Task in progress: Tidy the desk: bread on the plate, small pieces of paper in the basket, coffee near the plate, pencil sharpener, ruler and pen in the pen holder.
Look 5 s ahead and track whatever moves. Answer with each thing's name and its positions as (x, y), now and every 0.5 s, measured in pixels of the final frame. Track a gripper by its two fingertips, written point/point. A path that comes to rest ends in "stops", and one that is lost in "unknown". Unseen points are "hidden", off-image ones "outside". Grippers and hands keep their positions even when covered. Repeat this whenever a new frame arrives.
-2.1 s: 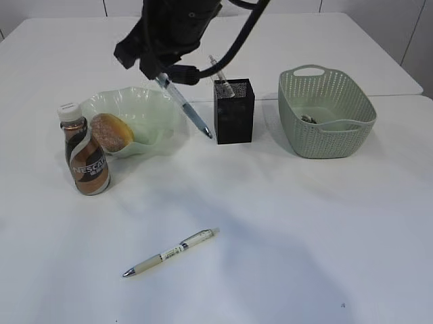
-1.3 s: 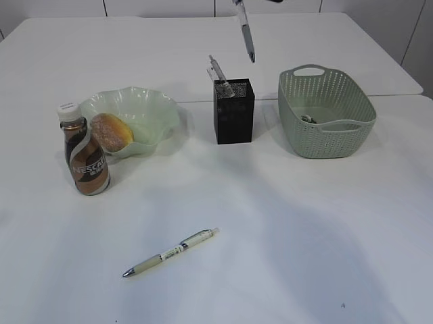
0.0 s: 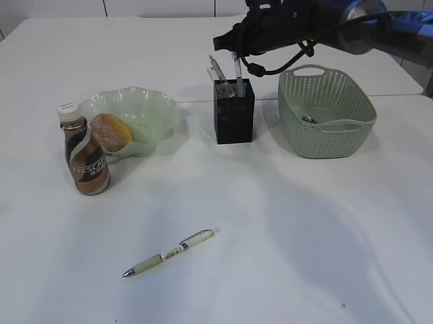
blue pen: (239, 80) (240, 85) (240, 95) (240, 102) stops
robot's left gripper: outside outside outside outside outside outside (48, 81)/(58, 83) (96, 87)/(109, 96) (152, 143)/(166, 154) (170, 133)/(183, 146) (159, 156)/(175, 173)
robot's right gripper: (233, 44)/(238, 43) (235, 50)/(241, 49) (234, 65)/(240, 64) (232, 68)/(239, 67) (226, 63)/(244, 60) outside outside outside outside outside outside

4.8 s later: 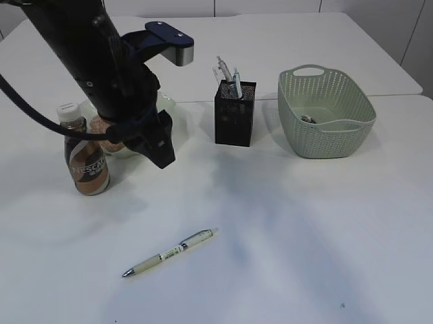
robot's left gripper: (163, 148)/(177, 163) (163, 177)/(178, 193) (184, 199)/(199, 216) (189, 195)/(204, 212) (200, 199)/(216, 216) (189, 219)/(205, 238) (194, 216)/(210, 234) (196, 215)/(211, 233) (196, 223)/(211, 241) (194, 235)/(209, 254) (200, 236)/(215, 254)
robot's right gripper: outside outside outside (425, 104)/outside (415, 129)/outside (415, 129)/outside (425, 137)/outside (431, 138)/outside (429, 135)/outside (427, 133)/outside (426, 132)/outside

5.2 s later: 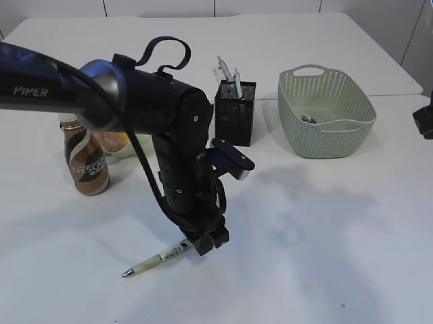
cream pen: (171, 252) (171, 252) (171, 253) (172, 254) (182, 241) (241, 161) (283, 120) (295, 104) (265, 62) (265, 27) (245, 18)
robot's left gripper: (200, 236)/(215, 254) (199, 241)/(214, 259) (203, 241)/(215, 255) (205, 244)/(214, 256) (208, 243)/(211, 248) (279, 134)/(283, 136) (314, 89)/(319, 90) (321, 69)/(327, 70) (291, 20)/(296, 20) outside outside
robot's right gripper: (426, 132)/outside (426, 132)/outside (426, 132)/outside (426, 132)/outside (426, 132)/outside (426, 131)/outside (422, 124)/outside (413, 112)/outside (410, 109)/outside stops

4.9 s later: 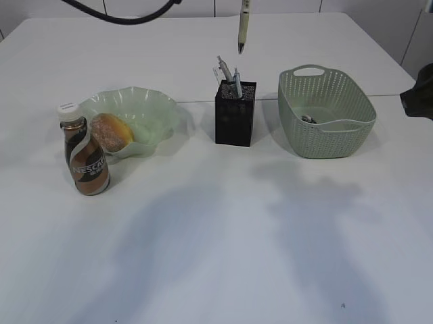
cream pen: (245, 15) (245, 37) (231, 43) (225, 50) (231, 59) (240, 73) (241, 97) (242, 110) stops
robot's left gripper: outside outside (244, 1)/(246, 2) (239, 20)/(241, 22) (247, 36)/(249, 38) (252, 40)/(255, 42) (251, 51)/(256, 55) (255, 50)/(263, 57) (250, 26)/(258, 32) outside/(228, 1) outside/(190, 0)

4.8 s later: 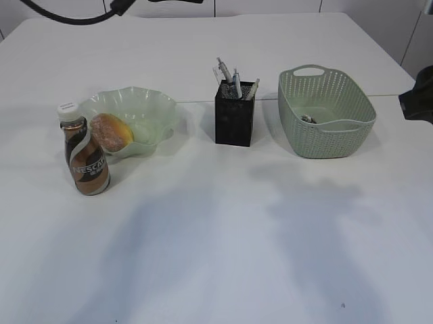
robot's left gripper: outside (141, 26)/(150, 31) (87, 9)/(101, 12) outside outside outside stops
robot's right gripper: (407, 111)/outside (403, 112)/outside (404, 119)/outside outside outside outside stops

